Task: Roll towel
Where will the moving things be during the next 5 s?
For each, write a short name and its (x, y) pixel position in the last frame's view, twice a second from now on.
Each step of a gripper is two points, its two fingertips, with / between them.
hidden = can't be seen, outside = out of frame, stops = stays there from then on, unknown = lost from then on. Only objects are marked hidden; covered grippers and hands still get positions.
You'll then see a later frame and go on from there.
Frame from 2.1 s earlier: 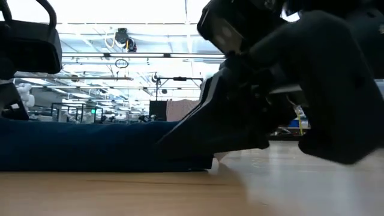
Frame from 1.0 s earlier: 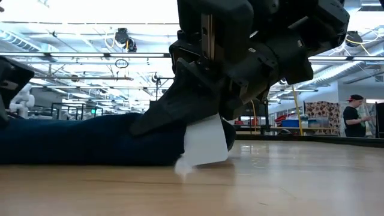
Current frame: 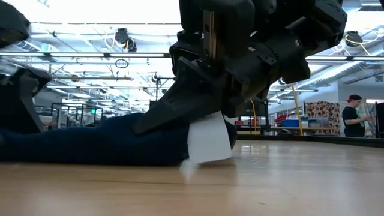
robot's left gripper: (43, 142)/(5, 155) (24, 170)/(19, 172) (1, 155)/outside outside (7, 163)/(2, 163) (40, 154)/(37, 153) (35, 153)/(32, 151) (15, 158)/outside outside (16, 118)/outside (7, 148)/outside
robot's right gripper: (151, 178)/(152, 179) (161, 161)/(163, 168) (190, 70)/(181, 79) (138, 149)/(149, 123) (143, 149)/(152, 124) (159, 157)/(169, 126) (155, 177)/(163, 158) (147, 184)/(150, 181) (149, 186)/(151, 187) (148, 182)/(150, 183) (147, 179)/(149, 181)

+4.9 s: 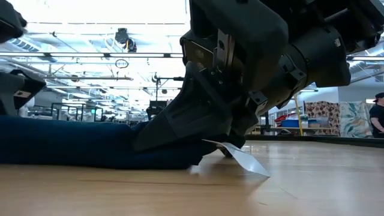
dark blue towel: (97, 144) (100, 144) (104, 145) (101, 143) (98, 141) (94, 139) (91, 134) (91, 134) (96, 143) (94, 140) (94, 139)
robot's left gripper: (13, 141)/outside (1, 151)/outside outside outside outside (26, 78)/outside (34, 109)/outside (52, 121)/(24, 125) (37, 151)/(34, 151) (21, 126)/(19, 125) (17, 127)/(15, 126)
robot's right gripper: (148, 181)/(151, 183) (202, 152)/(199, 153) (224, 130)/(214, 109) (159, 161)/(165, 151) (148, 174)/(150, 175) (146, 172)/(147, 173) (146, 172)/(147, 174) (147, 173)/(149, 175) (152, 156)/(158, 167) (165, 81)/(160, 72) (133, 145)/(140, 120)

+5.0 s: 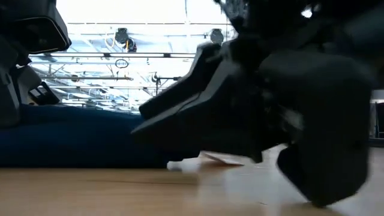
dark blue towel: (94, 139) (92, 142) (92, 143) (92, 143) (89, 139) (88, 135) (91, 137) (101, 137) (113, 133) (120, 133) (120, 131)
robot's left gripper: (17, 127)/(15, 126) (16, 129)/(14, 128) (30, 139)/(28, 138) (31, 119)/(5, 103) outside outside outside (17, 141)/(14, 140) (64, 122)/(62, 120) (82, 126)/(81, 124) (86, 121)/(85, 119)
robot's right gripper: (133, 145)/(140, 120) (131, 161)/(138, 140) (137, 174)/(142, 159) (140, 170)/(141, 169) (137, 178)/(140, 181) (135, 174)/(138, 177) (140, 168)/(144, 175) (207, 129)/(204, 137) (173, 118)/(174, 114) (143, 112)/(143, 112) (162, 101)/(162, 101)

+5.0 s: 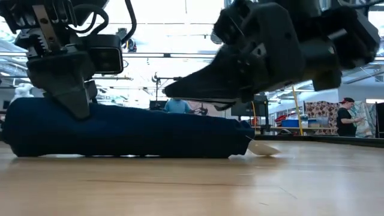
dark blue towel: (120, 131) (116, 134) (113, 136) (113, 137) (117, 142) (118, 143) (121, 144) (120, 143) (125, 144) (132, 141) (132, 141)
robot's left gripper: (86, 121)/(85, 119) (91, 123)/(90, 121) (90, 127)/(89, 124) (110, 85)/(98, 61) (116, 119)/(114, 118) (106, 135)/(105, 135) (69, 138)/(69, 138) (43, 123)/(43, 123) (36, 142)/(36, 142) (44, 105)/(43, 105) (108, 52)/(107, 51)
robot's right gripper: (162, 101)/(162, 101) (160, 117)/(160, 117) (157, 148)/(157, 148) (159, 157)/(159, 157) (160, 160)/(160, 160) (162, 165)/(162, 165) (162, 165)/(162, 165) (162, 165)/(162, 165) (161, 156)/(161, 156) (161, 119)/(161, 119) (191, 75)/(191, 75)

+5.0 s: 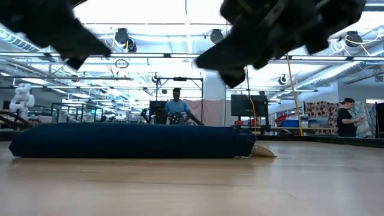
robot's left gripper: (108, 52)/(107, 51) (145, 31)/(145, 31) (150, 45)/(150, 45) (133, 68)/(133, 67) (117, 68)/(117, 68) (116, 68)/(116, 68) (117, 69)/(117, 69) (108, 64)/(108, 64) (96, 44)/(96, 44) (97, 49)/(97, 49) (98, 53)/(98, 53)
robot's right gripper: (191, 75)/(191, 75) (270, 51)/(270, 51) (289, 60)/(289, 60) (292, 70)/(292, 70) (298, 69)/(298, 69) (304, 76)/(304, 76) (308, 72)/(308, 72) (319, 53)/(319, 53) (320, 49)/(320, 49) (321, 49)/(321, 49) (312, 54)/(312, 54)

